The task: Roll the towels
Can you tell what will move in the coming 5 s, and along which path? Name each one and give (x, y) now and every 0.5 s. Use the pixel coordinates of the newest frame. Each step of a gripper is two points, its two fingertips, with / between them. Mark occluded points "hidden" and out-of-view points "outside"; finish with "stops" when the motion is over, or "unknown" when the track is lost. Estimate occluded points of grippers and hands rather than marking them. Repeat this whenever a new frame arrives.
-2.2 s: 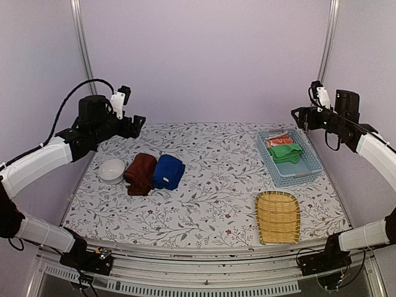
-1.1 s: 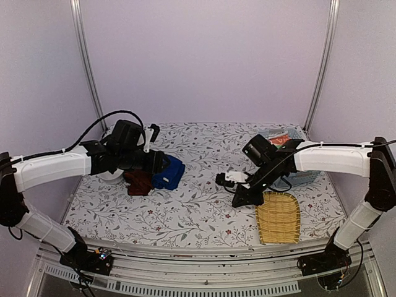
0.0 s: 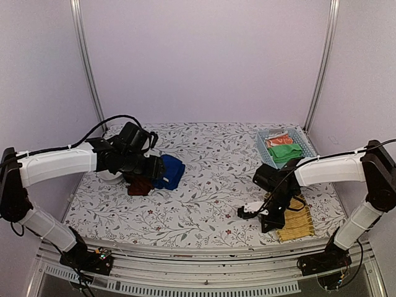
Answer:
blue towel: (168, 172) (168, 172) (173, 166) (175, 156) (174, 154) (174, 154) (174, 154) (174, 154) (174, 154) (171, 139) (180, 160)
brown towel: (140, 174) (140, 174) (142, 171) (139, 154) (137, 148) stops
robot's left gripper: (151, 169)/(165, 170) (133, 184)/(145, 186) (145, 177)/(155, 179) (142, 138)/(156, 141) (155, 139)/(171, 141) (157, 152)/(166, 152) (155, 152)/(162, 152) (158, 148)/(164, 148) (161, 151)/(162, 151) (168, 88)/(168, 88) (172, 132)/(172, 132)
robot's right gripper: (263, 232)/(263, 231) (245, 226)/(244, 219) (242, 223)/(241, 216) (243, 221)/(243, 214) (244, 218)/(243, 211) (243, 217)/(243, 211) (243, 218)/(243, 211) (243, 218)/(243, 212) (243, 218)/(243, 212) (245, 201)/(246, 195) (253, 172)/(255, 165)

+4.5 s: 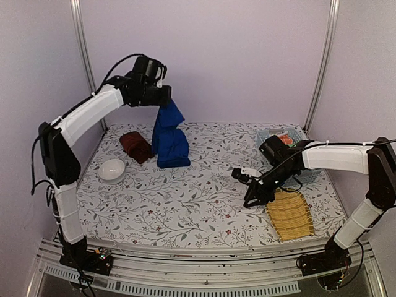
blue towel: (170, 137) (179, 159) (189, 181) (192, 183) (194, 179) (195, 179) (197, 179) (199, 179) (199, 179) (200, 180) (196, 170)
robot's left gripper: (167, 99)/(167, 99) (168, 117)/(168, 117) (206, 170)/(206, 170) (223, 150)/(223, 150) (219, 149)/(219, 149) (220, 151)/(220, 151) (209, 153)/(220, 151) (164, 160)/(174, 160) (169, 149)/(178, 149) (178, 146)/(179, 146) (161, 114)/(161, 114)
robot's right gripper: (245, 206)/(245, 200) (253, 172)/(255, 165) (247, 174)/(248, 168) (233, 163)/(235, 158) (221, 166)/(224, 161) (220, 161)/(222, 158) (226, 155)/(227, 154) (245, 169)/(246, 168) (246, 172)/(247, 170) (247, 174)/(248, 173) (251, 151)/(253, 149)

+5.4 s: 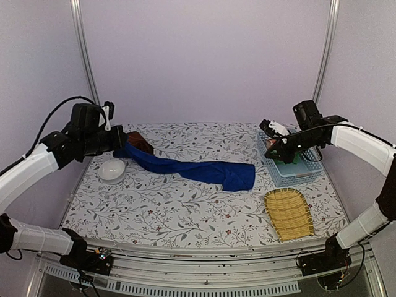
blue towel: (195, 170) (195, 176) (194, 177) (194, 177) (194, 174) (196, 165) (199, 188) (194, 191) (191, 192) stops
robot's left gripper: (127, 136)/(127, 136) (128, 177)/(128, 177) (129, 181)/(129, 181) (127, 180)/(127, 180) (122, 176)/(122, 176) (94, 146)/(94, 146) (112, 179)/(112, 179) (114, 202)/(122, 200) (123, 230)/(130, 231) (113, 239)/(126, 244) (116, 238)/(128, 244)
robot's right gripper: (265, 156)/(266, 155) (249, 171)/(251, 167) (247, 166)/(250, 161) (248, 168)/(251, 164) (249, 165)/(250, 164) (266, 114)/(267, 114) (257, 145)/(258, 144) (251, 140)/(251, 140) (250, 142)/(251, 142) (249, 143)/(249, 142) (248, 145)/(249, 145)

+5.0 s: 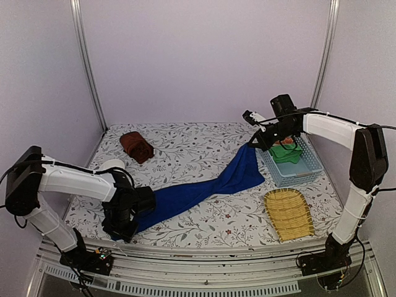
blue towel: (191, 192) (191, 192) (191, 192) (191, 192) (192, 185) (199, 152) (197, 182) (196, 186) stops
robot's left gripper: (115, 238)/(128, 244) (121, 239)/(131, 245) (105, 233)/(122, 233) (110, 238)/(120, 237) (119, 229)/(119, 229) (99, 165)/(99, 164) (119, 206)/(119, 206) (144, 243)/(148, 242) (153, 231)/(160, 236) (149, 246)/(156, 254) (146, 244)/(153, 253)
robot's right gripper: (248, 145)/(249, 145) (249, 146)/(249, 145) (248, 146)/(249, 145) (248, 146)/(248, 146) (249, 145)/(249, 145) (265, 100)/(266, 100) (261, 135)/(262, 135) (256, 123)/(257, 122) (257, 133)/(257, 133) stops

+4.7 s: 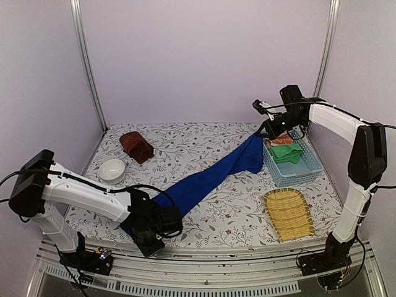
blue towel: (196, 188) (196, 188) (196, 188) (190, 170) (184, 152) (186, 169) (184, 180) (177, 183) stops
robot's left gripper: (147, 245)/(153, 254) (144, 241)/(149, 248) (143, 241)/(143, 241) (120, 178)/(120, 178) (91, 150)/(91, 150) (81, 154)/(81, 154) (111, 175)/(111, 175) (104, 181)/(106, 181) (113, 165)/(123, 163) (154, 186)/(162, 187) (159, 192)/(167, 193)
robot's right gripper: (257, 135)/(257, 135) (254, 136)/(255, 135) (253, 136)/(254, 136) (259, 103)/(259, 103) (265, 98)/(266, 97) (280, 113)/(280, 112) (247, 119)/(247, 119) (233, 128)/(240, 123) (245, 132)/(250, 127) (255, 151)/(258, 148) (257, 143)/(259, 142)

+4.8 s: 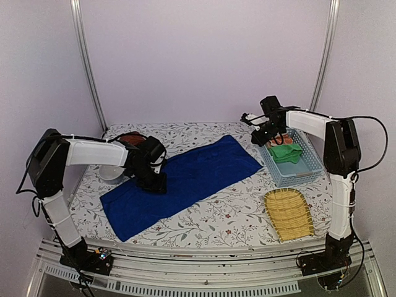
blue towel: (177, 184) (177, 184) (177, 184) (177, 184) (177, 184) (177, 184) (180, 185) (189, 187) (201, 192) (205, 192) (205, 192)
light blue plastic basket: (289, 158) (290, 158) (291, 157) (291, 152) (288, 142) (286, 138) stops
green towel: (285, 153) (287, 153) (289, 153) (289, 148) (287, 139) (285, 136) stops
orange patterned towel: (279, 141) (281, 141) (283, 141) (283, 137) (280, 129) (279, 125) stops
robot's left gripper: (158, 191)/(166, 193) (159, 192)/(167, 193) (160, 192)/(168, 194) (169, 187)/(176, 188) (167, 192)/(175, 193) (149, 204)/(157, 204) (133, 224)/(134, 224) (127, 233)/(130, 233) (133, 230)/(135, 231) (137, 212)/(144, 215) (128, 197)/(138, 200)
robot's right gripper: (253, 142)/(255, 141) (260, 144)/(262, 142) (283, 157)/(285, 155) (299, 182)/(300, 181) (292, 158)/(294, 156) (266, 159)/(268, 157) (259, 168)/(260, 166) (275, 181)/(276, 179) (291, 190)/(292, 188) (294, 193)/(296, 190) (282, 162)/(286, 158)

